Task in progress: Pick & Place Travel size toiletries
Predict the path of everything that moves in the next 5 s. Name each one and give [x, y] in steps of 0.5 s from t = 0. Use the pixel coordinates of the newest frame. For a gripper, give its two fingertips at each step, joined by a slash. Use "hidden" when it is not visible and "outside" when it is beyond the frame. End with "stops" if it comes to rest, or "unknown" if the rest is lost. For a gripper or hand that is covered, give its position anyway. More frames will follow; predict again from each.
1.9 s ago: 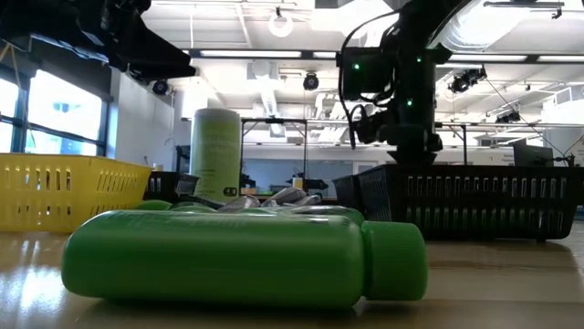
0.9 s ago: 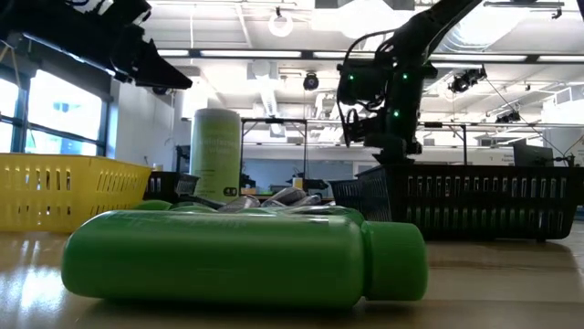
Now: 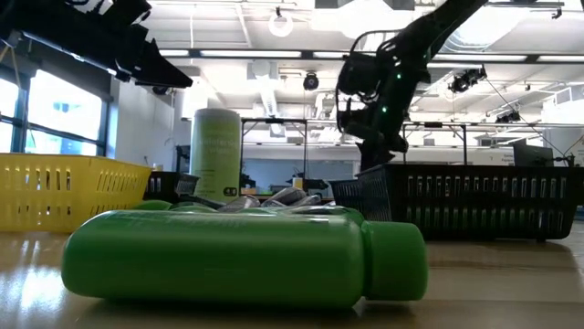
black plastic basket: [398, 198] [407, 198] [412, 198] stops
robot's right gripper: [361, 185]/[361, 185] [381, 194]/[381, 194] [392, 196]/[392, 196] [392, 195]/[392, 195] [360, 186]/[360, 186] [348, 181]/[348, 181] [318, 155]/[318, 155] [314, 134]/[314, 134] [303, 120]/[303, 120] [285, 121]/[285, 121] [278, 167]/[278, 167]

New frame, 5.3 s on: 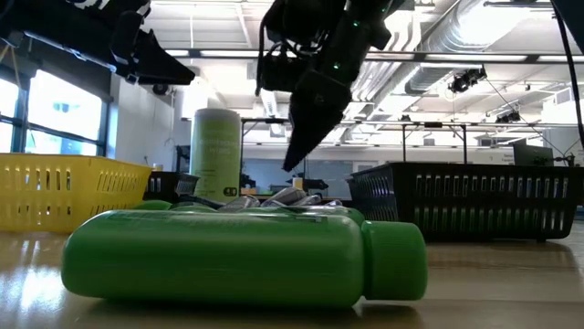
disposable razor: hidden hidden hidden hidden hidden hidden [305, 174] [290, 83] [275, 22] [260, 7] [253, 6]
robot's left gripper: [192, 79]/[196, 75] [192, 80]/[196, 75] [192, 80]/[196, 75] [192, 80]/[196, 75] [192, 80]/[196, 75] [192, 80]/[195, 76] [192, 80]/[196, 75] [192, 80]/[196, 75] [211, 33]/[208, 16] [233, 15]/outside [260, 16]/outside
robot's right gripper: [285, 171]/[285, 171] [307, 181]/[305, 180] [314, 193]/[305, 190] [311, 216]/[302, 211] [313, 225]/[306, 222] [308, 224]/[306, 223] [303, 175]/[302, 175] [292, 63]/[291, 64] [261, 2]/[261, 4] outside outside

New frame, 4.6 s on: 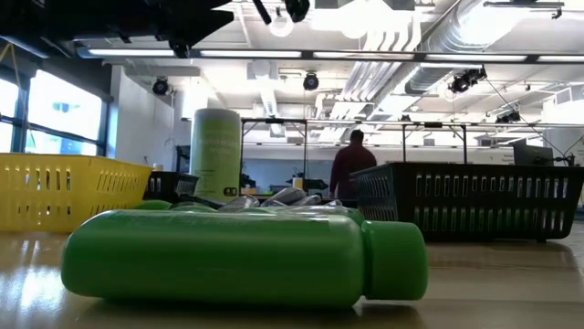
disposable razor: [257, 4] [252, 6] [252, 6] [252, 5] [250, 7] [244, 11] [230, 21] [175, 64] [103, 94] [66, 119] [58, 149]
robot's left gripper: [237, 13]/outside [262, 16]/outside [263, 13]/[264, 2] [263, 10]/[263, 7] [263, 11]/[263, 8] [263, 13]/[263, 10] [245, 45]/[245, 42] [169, 106]/[169, 103] [74, 107]/[72, 103] [6, 174]/[1, 172] outside
robot's right gripper: outside outside outside outside outside outside outside/[305, 0] [301, 10]/[302, 18] [301, 11]/[301, 17] stops

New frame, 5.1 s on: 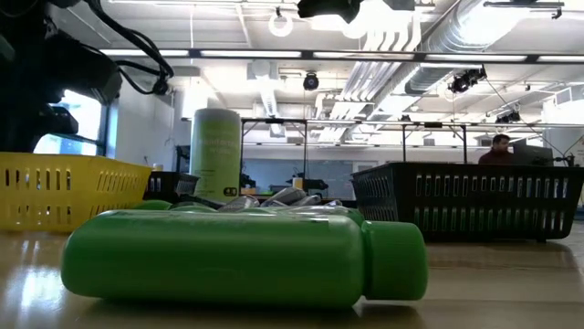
robot's left gripper: outside outside [57, 114]/[56, 114] [197, 44]/[197, 44] [223, 29]/[223, 29] [256, 11]/[256, 11] [243, 44]/[243, 44] [230, 32]/[230, 32] [210, 42]/[210, 42] [201, 34]/[201, 34] [201, 33]/[201, 33]
robot's right gripper: [298, 7]/[298, 13] [302, 13]/[302, 18] [307, 20]/[307, 25] [323, 37]/[322, 42] [322, 37]/[321, 41] [323, 34]/[322, 39] [331, 34]/[328, 41] [355, 38]/[355, 44] [392, 27]/[391, 35] [400, 48]/[399, 56] [398, 54]/[396, 61]

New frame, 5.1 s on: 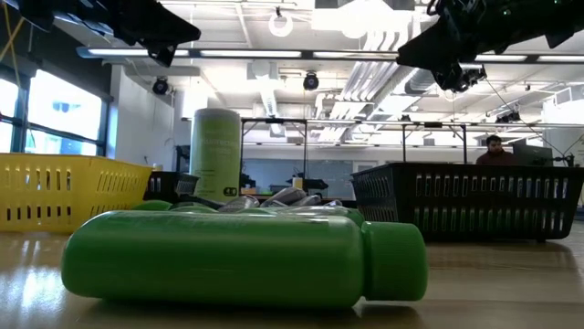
robot's left gripper: [201, 33]/[201, 33] [203, 29]/[203, 29] [205, 23]/[205, 23] [205, 24]/[205, 24] [205, 24]/[205, 24] [205, 24]/[205, 24] [210, 47]/[210, 47] [198, 44]/[198, 44] [195, 52]/[195, 52] [170, 46]/[170, 46] [148, 56]/[148, 56]
robot's right gripper: [397, 51]/[395, 58] [397, 51]/[394, 56] [397, 52]/[394, 56] [397, 52]/[394, 55] [397, 51]/[394, 56] [397, 51]/[394, 56] [395, 44]/[393, 49] [393, 20]/[390, 26] [394, 17]/[391, 24] stops

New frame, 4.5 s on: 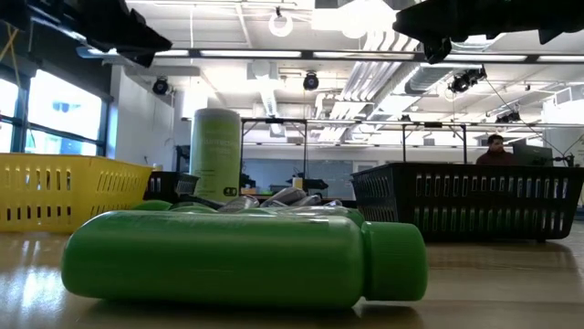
robot's left gripper: [170, 46]/[170, 46] [148, 56]/[148, 56] [139, 60]/[139, 60] [139, 62]/[139, 62] [139, 63]/[139, 63] [138, 66]/[138, 66] stops
robot's right gripper: [394, 16]/[391, 23] [394, 16]/[391, 23] outside/[387, 5] [340, 16]/[337, 22] [281, 16]/[280, 21] [235, 41]/[233, 44] [220, 72]/[216, 75] [239, 161]/[231, 159] [244, 175]/[229, 169] [255, 208]/[226, 195] [268, 227]/[238, 215]

